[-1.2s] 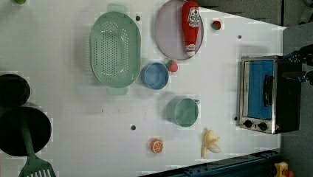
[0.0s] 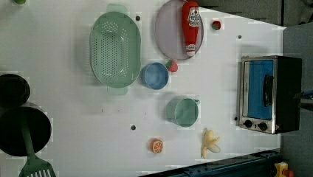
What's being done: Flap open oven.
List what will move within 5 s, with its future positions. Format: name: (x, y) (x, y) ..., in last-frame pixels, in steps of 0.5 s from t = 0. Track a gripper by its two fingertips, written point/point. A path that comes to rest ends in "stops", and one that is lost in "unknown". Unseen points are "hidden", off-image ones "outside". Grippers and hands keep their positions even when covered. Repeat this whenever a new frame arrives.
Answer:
blue oven door with black handle: (261, 90) (261, 90) (261, 90) (261, 90) (261, 90) (261, 90) (259, 90) (256, 90) (246, 90) (236, 89) (233, 89)
robot gripper: (294, 96)/(298, 95) (295, 97)/(298, 96) (292, 97)/(295, 97) (283, 97)/(286, 96) (273, 93)/(276, 93) (267, 91)/(270, 91) (262, 91)/(265, 91) (253, 91)/(256, 91) (236, 91)/(239, 91) (219, 92)/(224, 92) (225, 84)/(229, 85)

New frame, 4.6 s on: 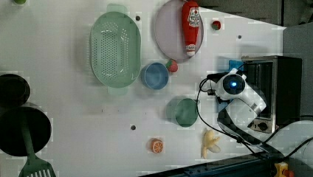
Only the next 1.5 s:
robot gripper: (215, 92)/(220, 92) (229, 81)/(233, 82) (250, 75)/(254, 78) (281, 84)/(285, 86)

